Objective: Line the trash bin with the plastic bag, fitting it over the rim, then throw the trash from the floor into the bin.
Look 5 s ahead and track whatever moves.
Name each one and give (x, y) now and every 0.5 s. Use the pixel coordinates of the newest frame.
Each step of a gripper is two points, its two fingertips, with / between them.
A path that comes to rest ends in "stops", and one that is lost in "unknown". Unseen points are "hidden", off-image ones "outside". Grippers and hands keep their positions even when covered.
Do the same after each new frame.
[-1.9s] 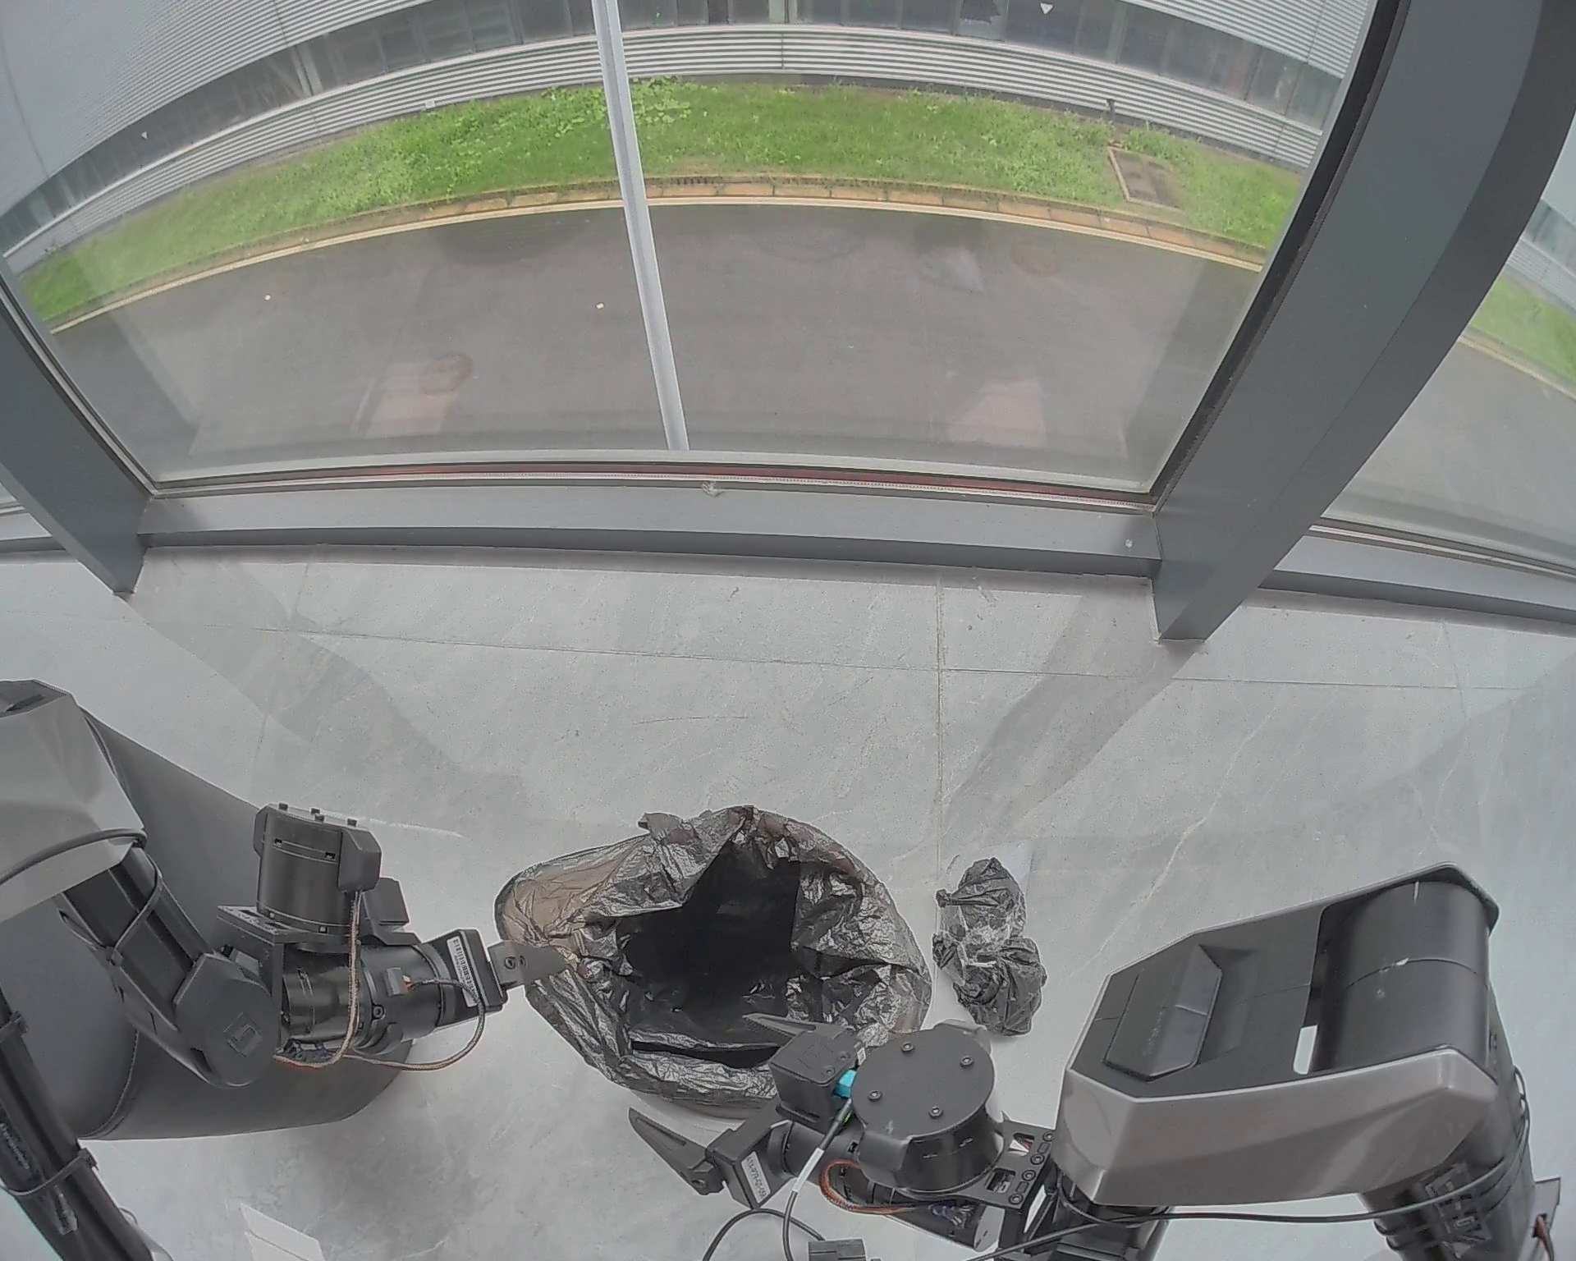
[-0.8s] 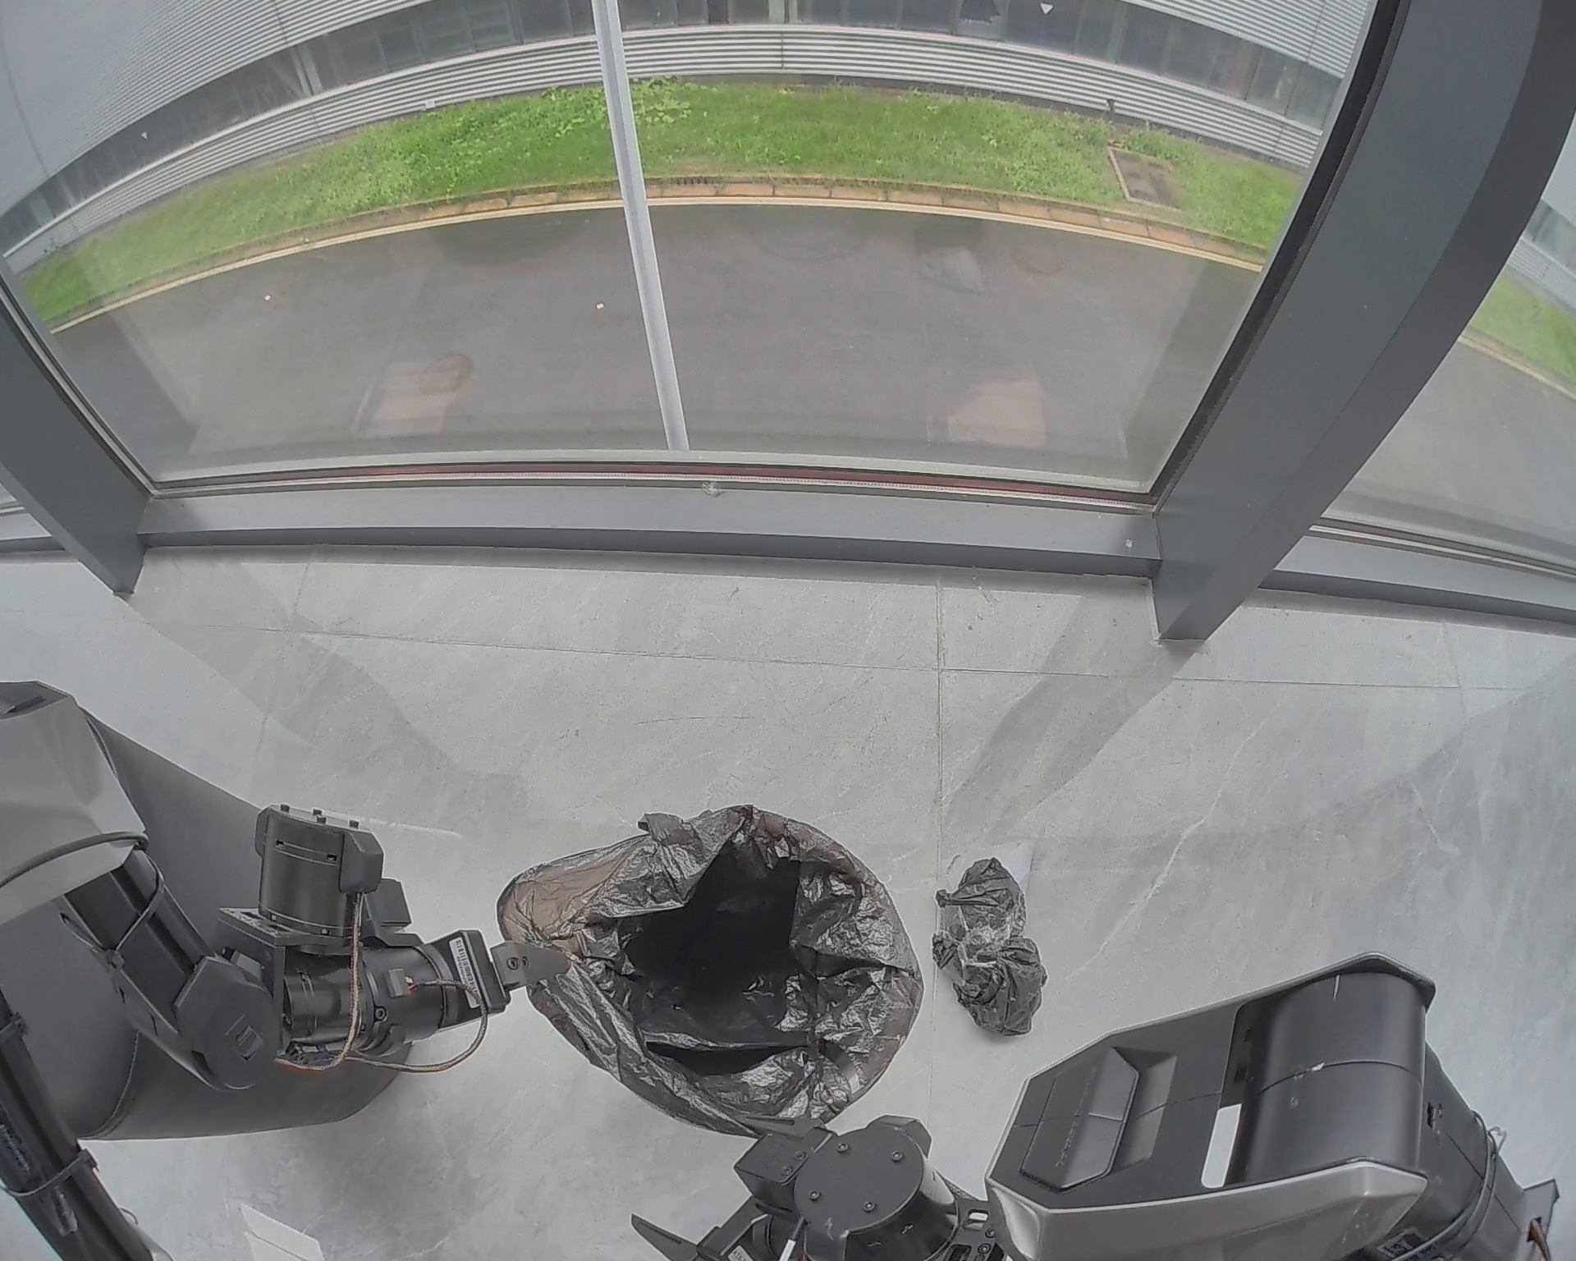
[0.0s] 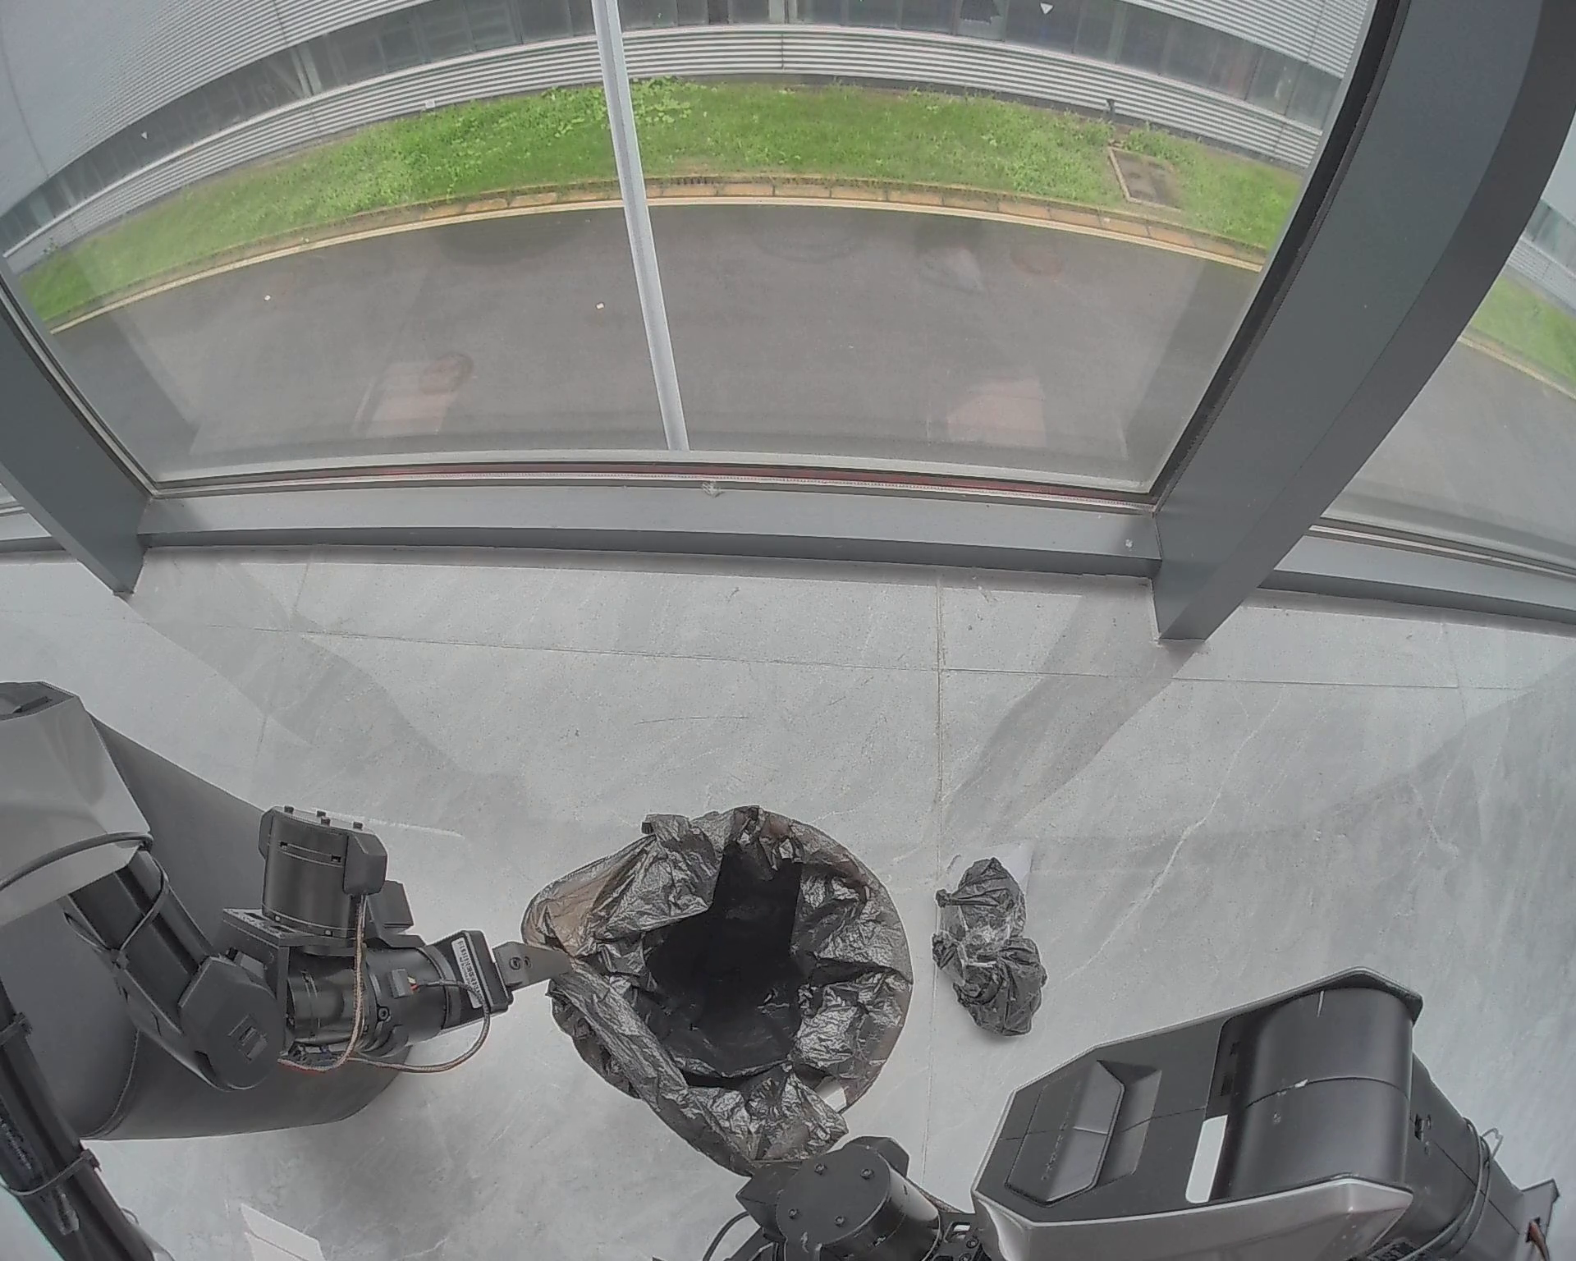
robot's left gripper: (472, 1006)/(567, 969) (472, 1007)/(567, 970) (472, 1003)/(566, 965) (459, 995)/(562, 977) (497, 986)/(606, 974) (481, 1035)/(601, 1042) (458, 1031)/(579, 1041) (435, 1056)/(555, 1071) (448, 982)/(566, 980) (474, 990)/(588, 986) (516, 1010)/(599, 1001)
robot's right gripper: (661, 1259)/(750, 1172) (652, 1251)/(743, 1165) (627, 1239)/(737, 1141) (692, 1022)/(836, 949) (789, 866)/(930, 821) (787, 869)/(928, 823) (786, 878)/(926, 832) (784, 883)/(923, 837) (784, 886)/(922, 840) (783, 897)/(919, 850) (782, 899)/(918, 852)

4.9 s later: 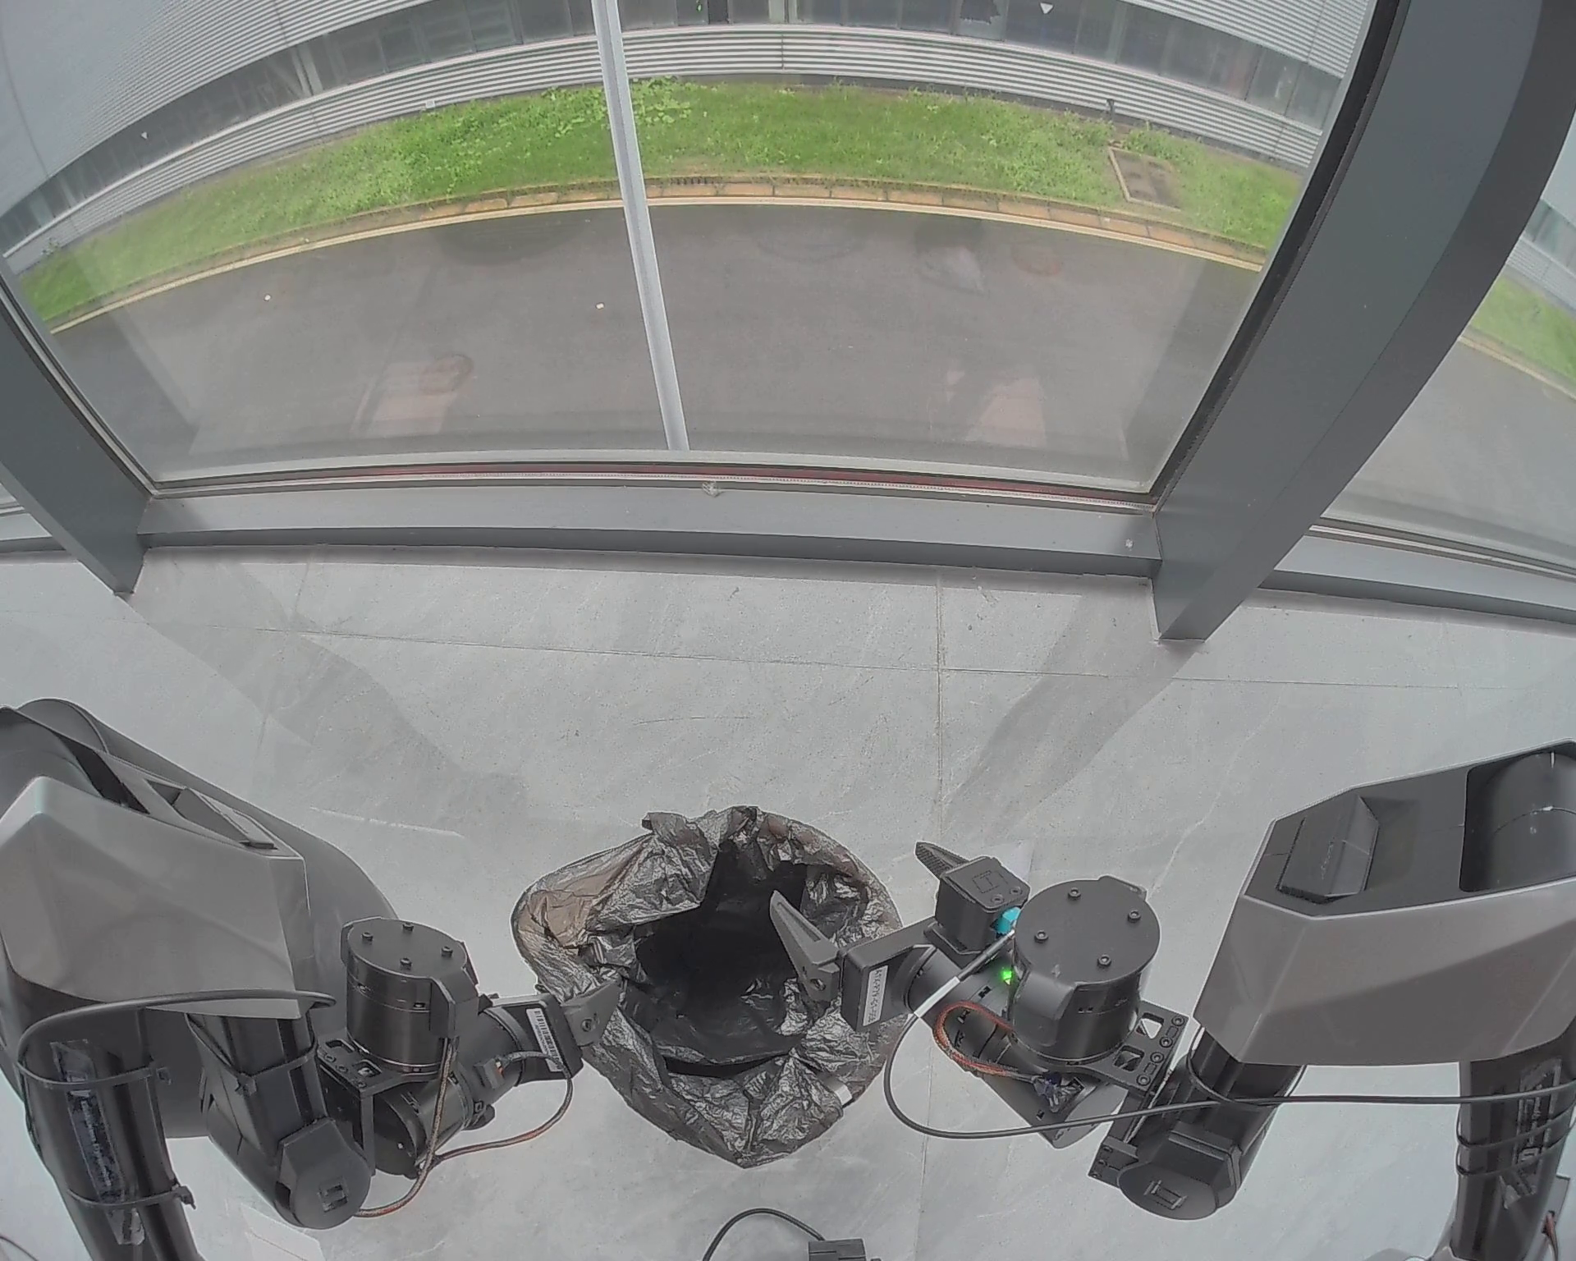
black plastic bin liner: (719, 980) (717, 978) (709, 983) (709, 990) (709, 989) (712, 984) (729, 978) (741, 961) (763, 932) stops
round trash bin: (726, 975) (724, 975) (717, 983) (712, 990) (712, 989) (715, 984) (731, 978) (744, 961) (764, 934) stops
robot's left gripper: (503, 1010)/(611, 998) (560, 1011)/(565, 1010) (542, 1063)/(546, 1063) (553, 1107)/(557, 1107) (552, 1107)/(557, 1107) (562, 1087)/(567, 1087) (513, 1089)/(621, 1082) (518, 1066)/(624, 1056) (534, 1024)/(638, 1008) (513, 1063)/(620, 1047) (506, 1023)/(612, 1000)

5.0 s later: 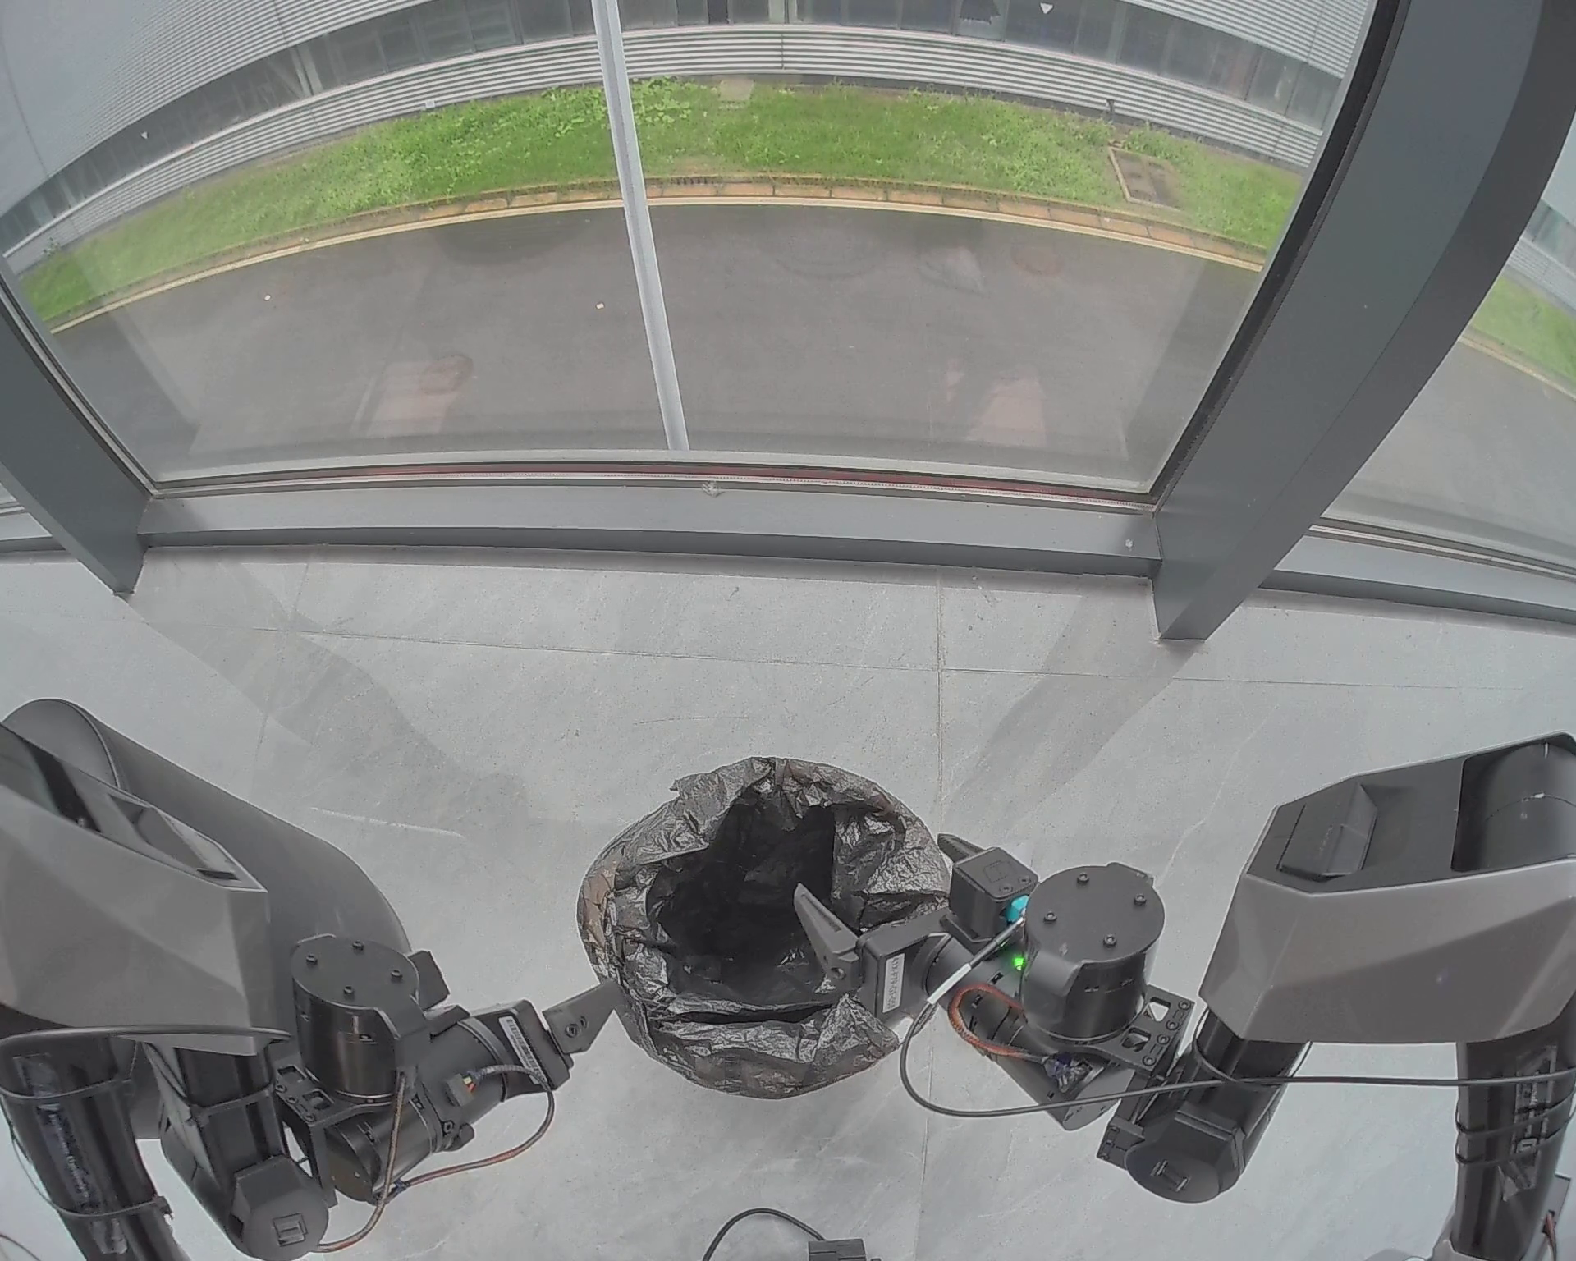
robot's left gripper: (506, 1023)/(612, 1000) (430, 924)/(548, 897) (251, 728)/(364, 672) (152, 666)/(253, 596) (159, 683)/(261, 617) (166, 691)/(270, 627) (171, 697)/(275, 634) (173, 703)/(277, 641) (174, 704)/(279, 642) (199, 709)/(300, 648) (212, 719)/(314, 661)
robot's right gripper: (807, 891)/(940, 843) (899, 820)/(1031, 778) (864, 715)/(1004, 676) (722, 645)/(862, 611) (676, 731)/(808, 690) (711, 777)/(832, 717) (734, 795)/(850, 738) (737, 810)/(850, 753) (739, 786)/(860, 728) (834, 793)/(967, 734) (995, 772)/(1111, 728)

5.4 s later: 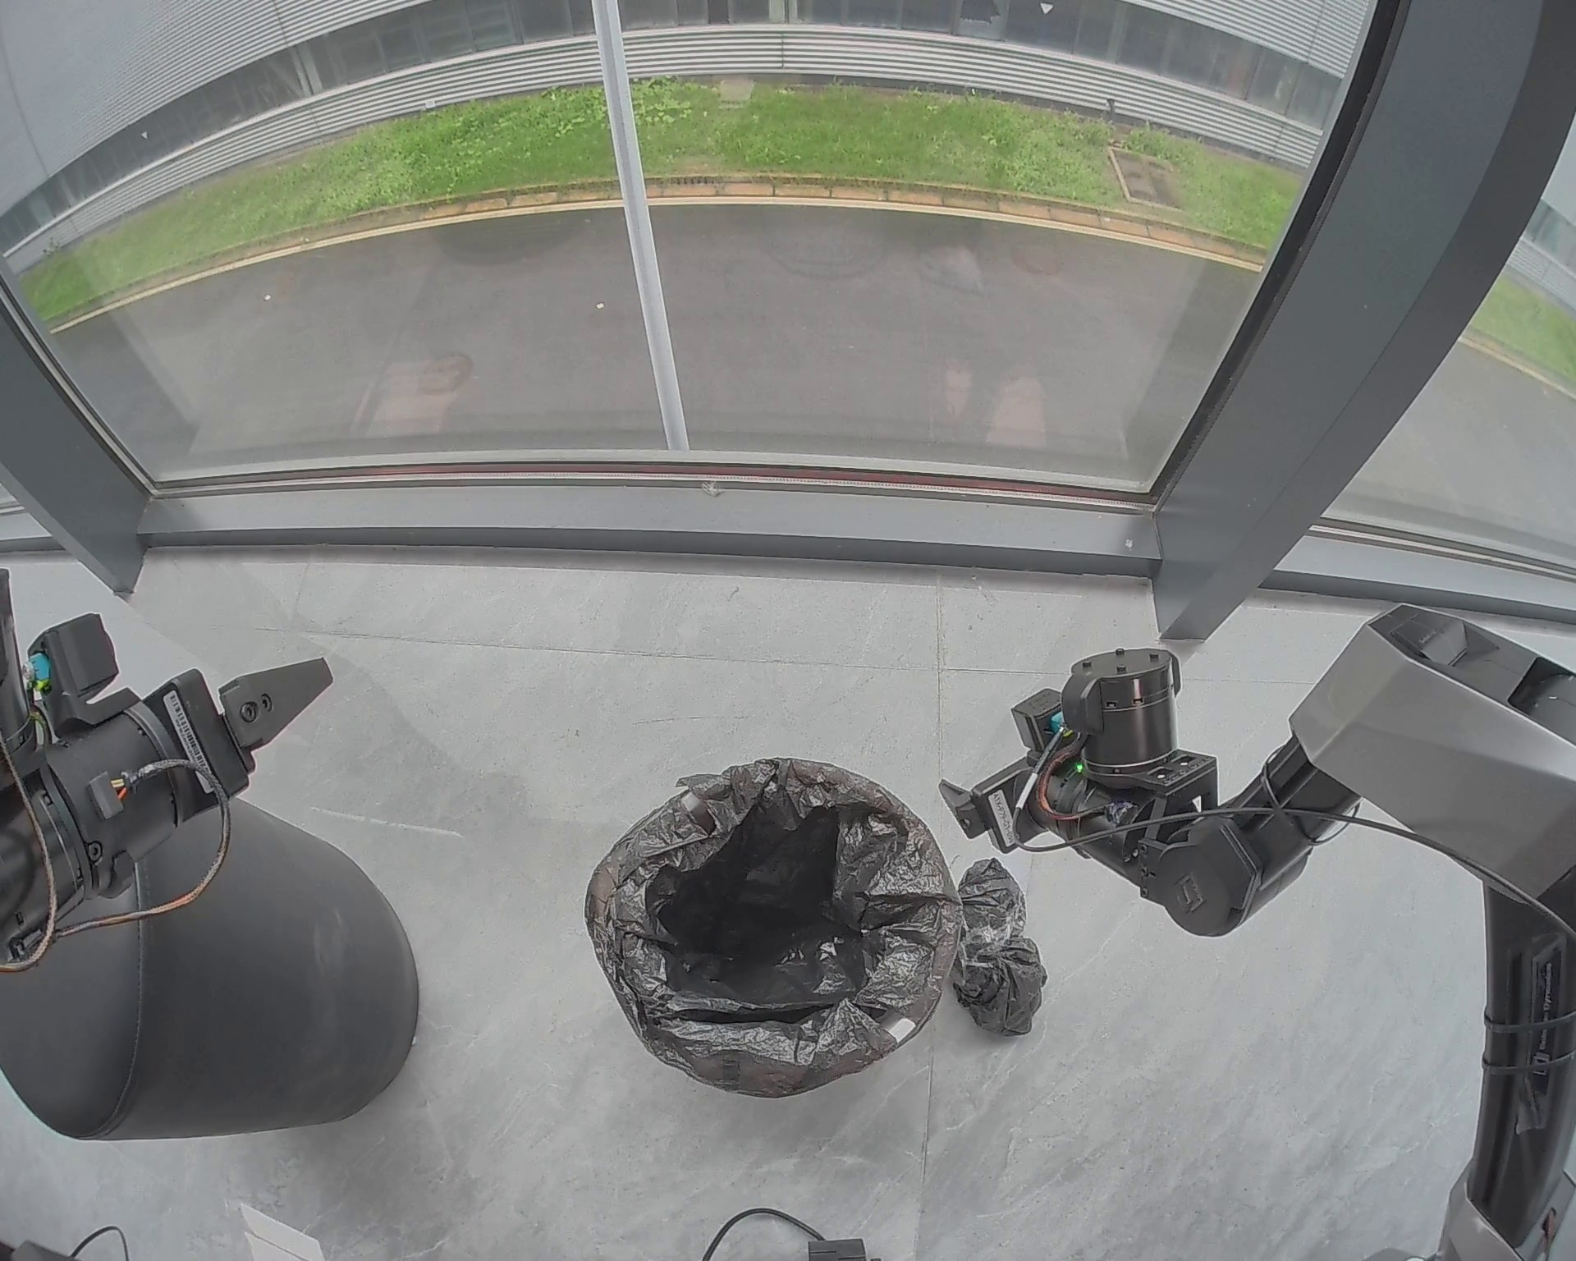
robot's left gripper: (225, 730)/(328, 675) (244, 738)/(347, 686) (256, 753)/(361, 705) (261, 758)/(366, 711) (264, 762)/(369, 714) (267, 766)/(372, 719) (271, 771)/(377, 724) stops
robot's right gripper: (950, 785)/(1052, 727) (949, 820)/(1040, 762) (927, 845)/(1023, 815) (927, 819)/(1030, 813) (941, 840)/(1048, 839) (938, 865)/(1042, 860) (958, 910)/(1058, 901) (976, 981)/(1073, 961) (959, 971)/(1056, 953) (952, 952)/(1050, 937) (951, 974)/(1037, 959)

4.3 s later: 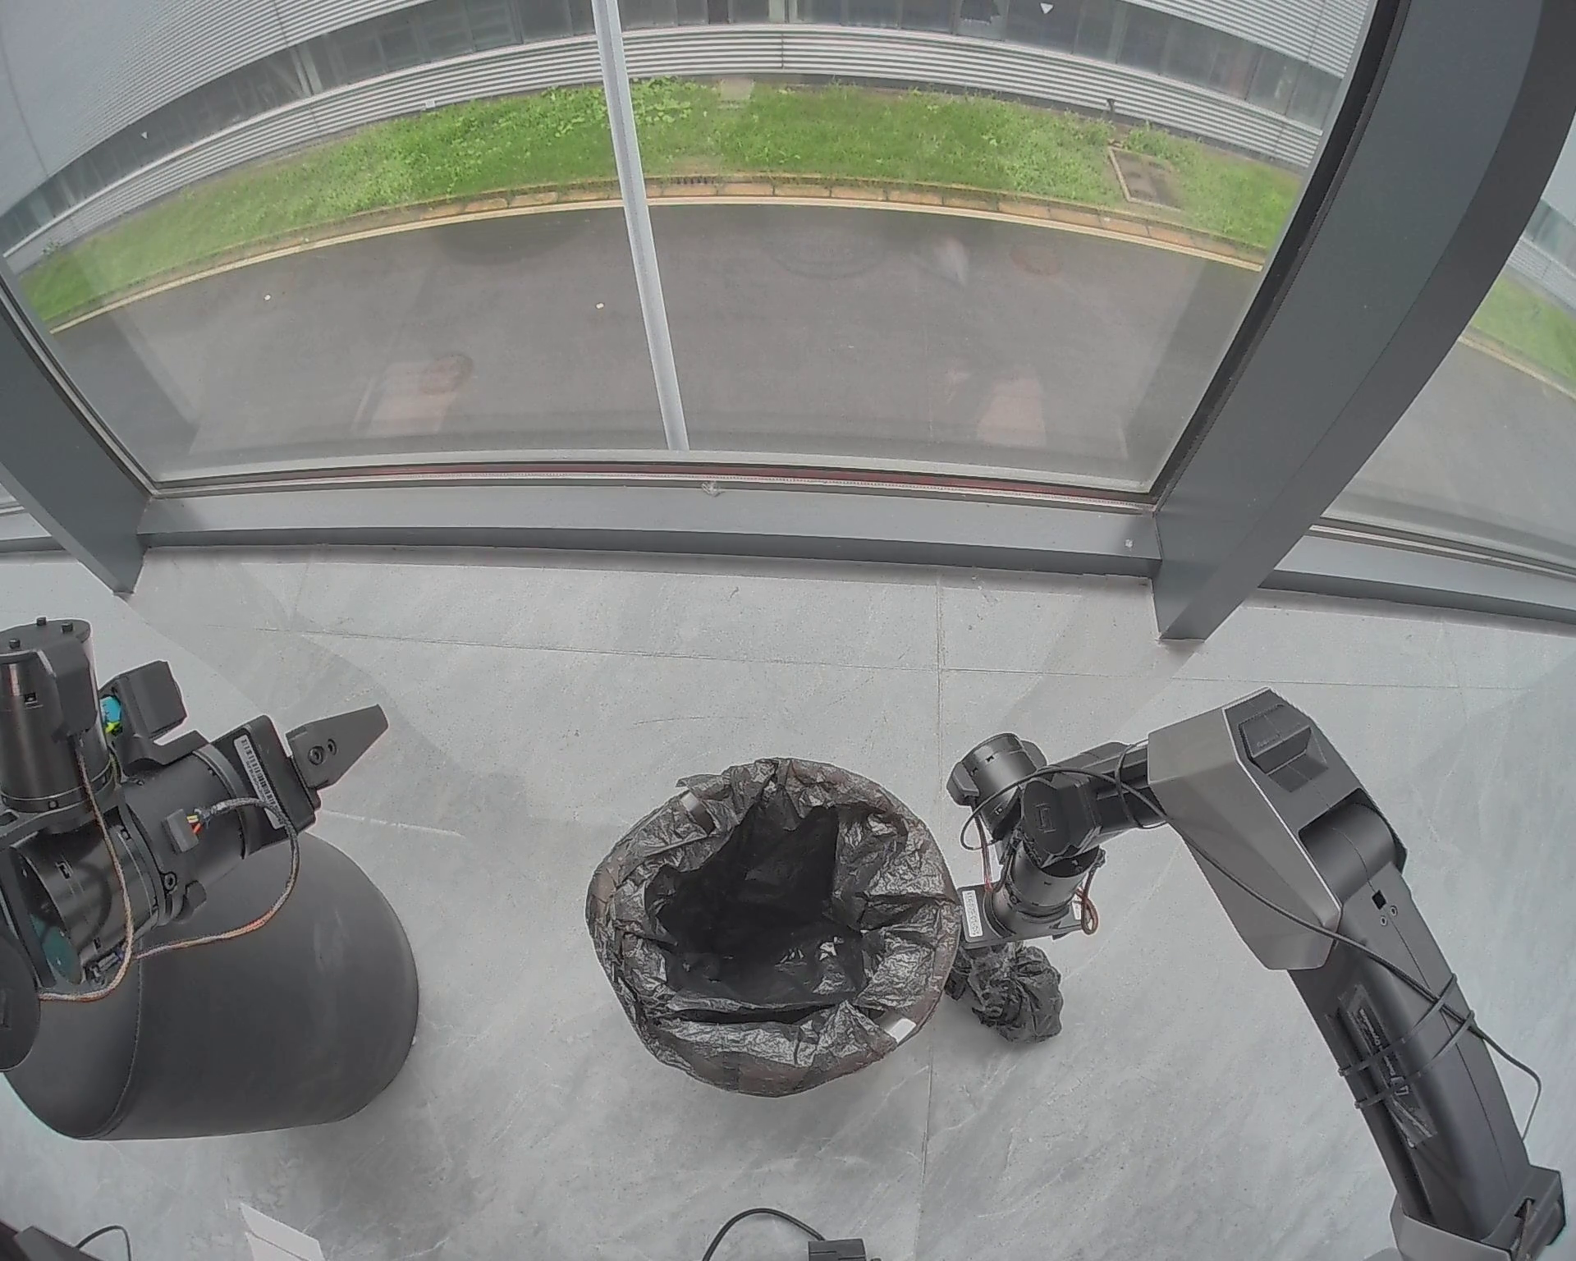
crumpled black and white trash: (997, 956) (1003, 955) (1008, 953) (1039, 894) (1011, 739) (827, 781) (719, 924) (712, 951) (716, 953) (728, 933) (739, 906)
robot's left gripper: (277, 770)/(383, 722) (279, 772)/(384, 726) (279, 771)/(384, 725) (279, 769)/(385, 724) (243, 752)/(369, 766) (74, 891)/(193, 945) (67, 1059)/(183, 1105) (34, 1066)/(138, 1089) (34, 1061)/(141, 1095) (77, 1073)/(190, 1133) (77, 1073)/(186, 1129)
robot's right gripper: (953, 949)/(1051, 935) (947, 968)/(1044, 951) (994, 974)/(1000, 972) (1020, 928)/(1027, 926) (1047, 757)/(1055, 753) (846, 858)/(856, 849) (762, 971)/(772, 962) (759, 1016)/(768, 1007) (762, 1024)/(770, 1016) (762, 992)/(770, 984) (770, 944)/(777, 937)

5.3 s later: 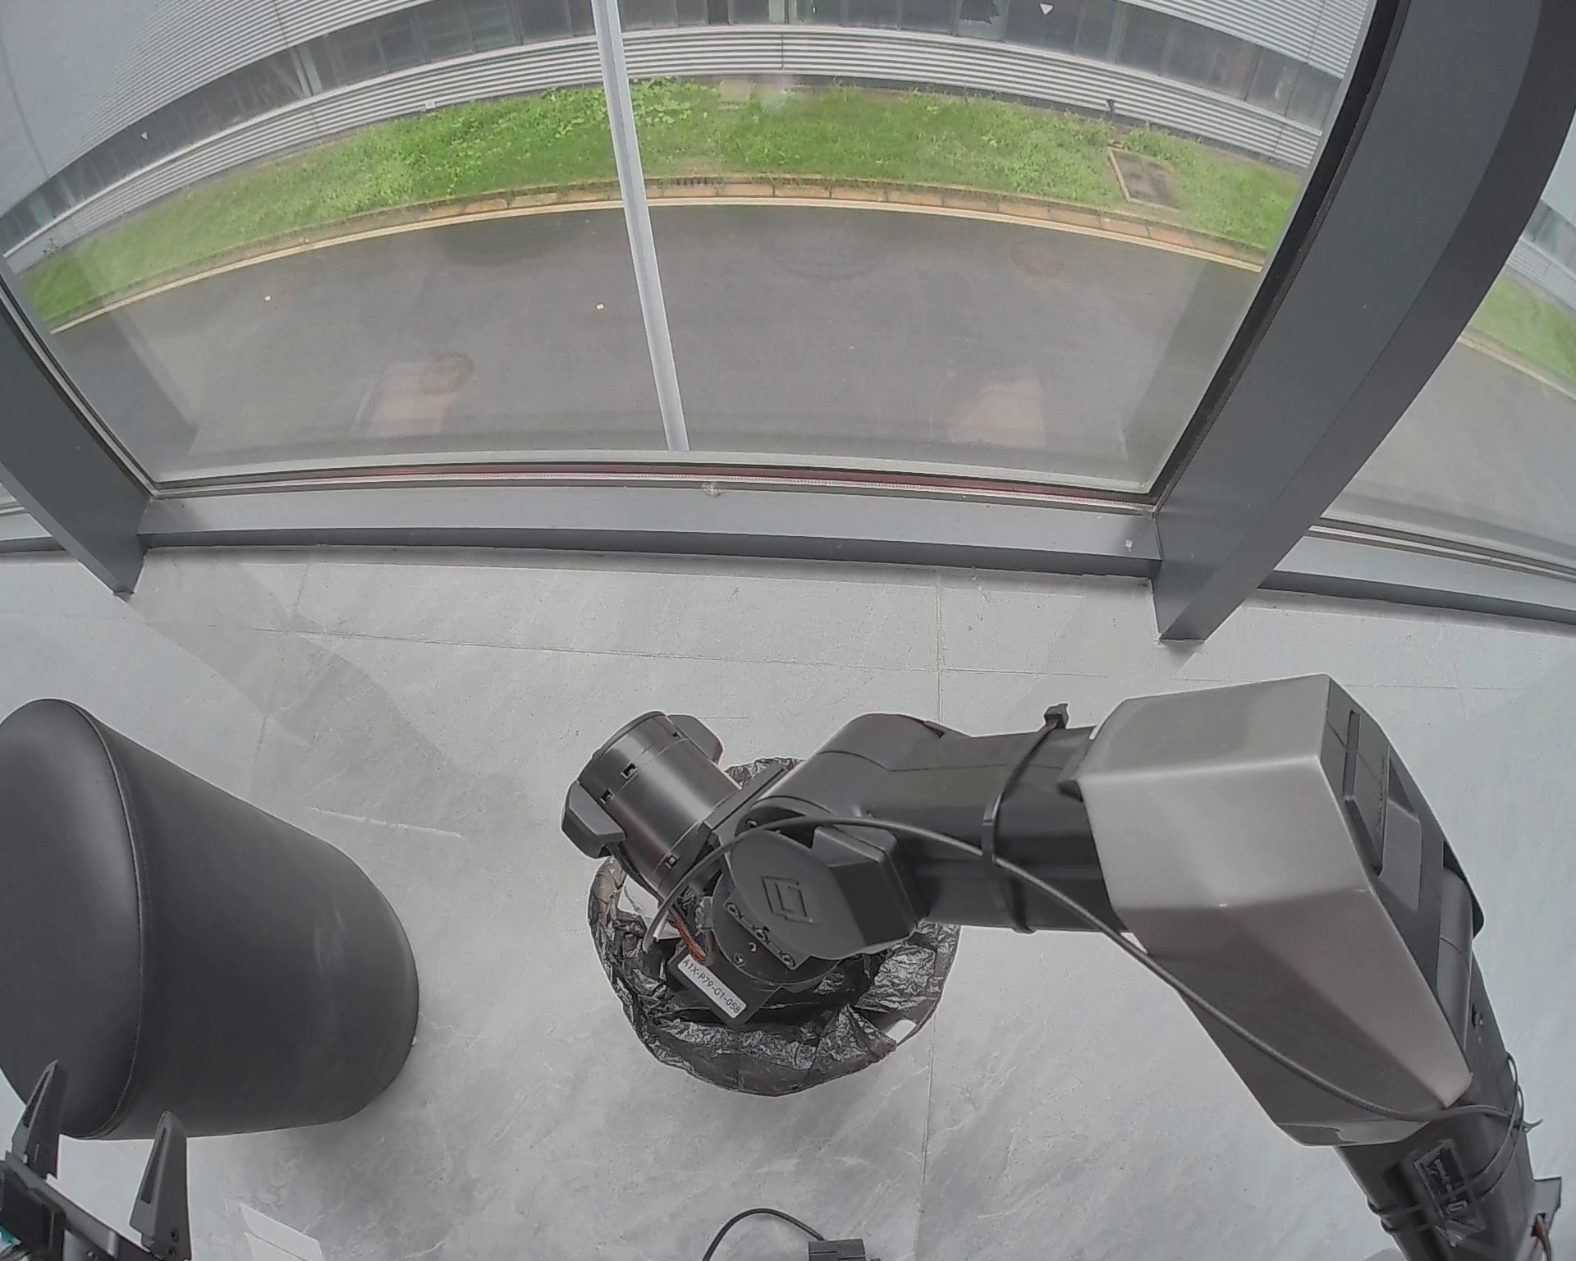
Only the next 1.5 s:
robot's right gripper: (760, 936)/(767, 928) (777, 944)/(783, 937) (736, 987)/(833, 886) (700, 982)/(803, 898)

